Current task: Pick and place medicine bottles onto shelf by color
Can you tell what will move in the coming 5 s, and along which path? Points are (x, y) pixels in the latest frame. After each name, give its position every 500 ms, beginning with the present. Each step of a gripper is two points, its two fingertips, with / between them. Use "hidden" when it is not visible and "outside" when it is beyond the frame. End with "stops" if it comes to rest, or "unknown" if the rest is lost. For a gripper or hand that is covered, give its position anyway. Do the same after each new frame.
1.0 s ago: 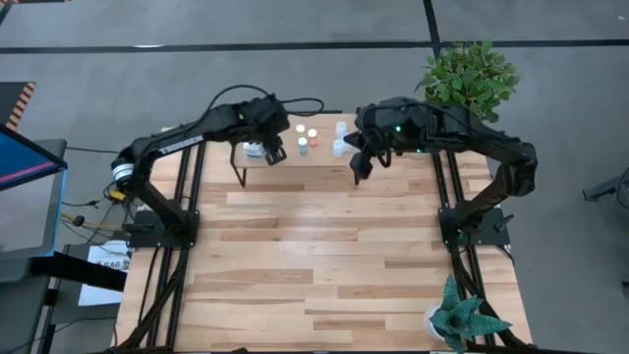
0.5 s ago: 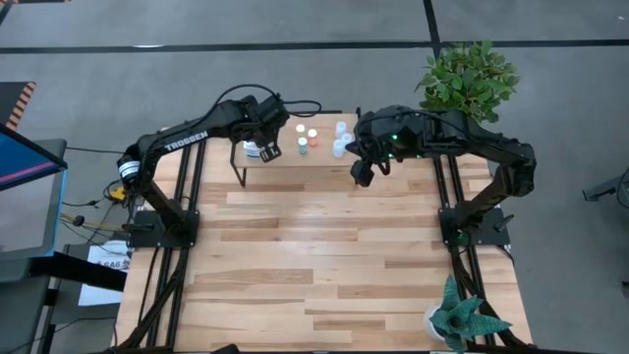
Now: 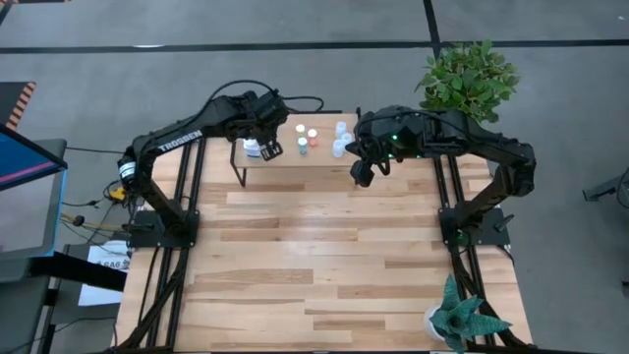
robot's left gripper: (267, 123)/(270, 129) (237, 138)/(240, 144) (230, 171)/(231, 177) (229, 181)/(229, 186) (239, 186)/(239, 191) (245, 193)/(245, 199) stops
robot's right gripper: (346, 149)/(346, 148) (387, 186)/(388, 185) (382, 208)/(382, 207) (393, 205)/(393, 205) (398, 212)/(397, 212) (395, 217)/(394, 216) stops

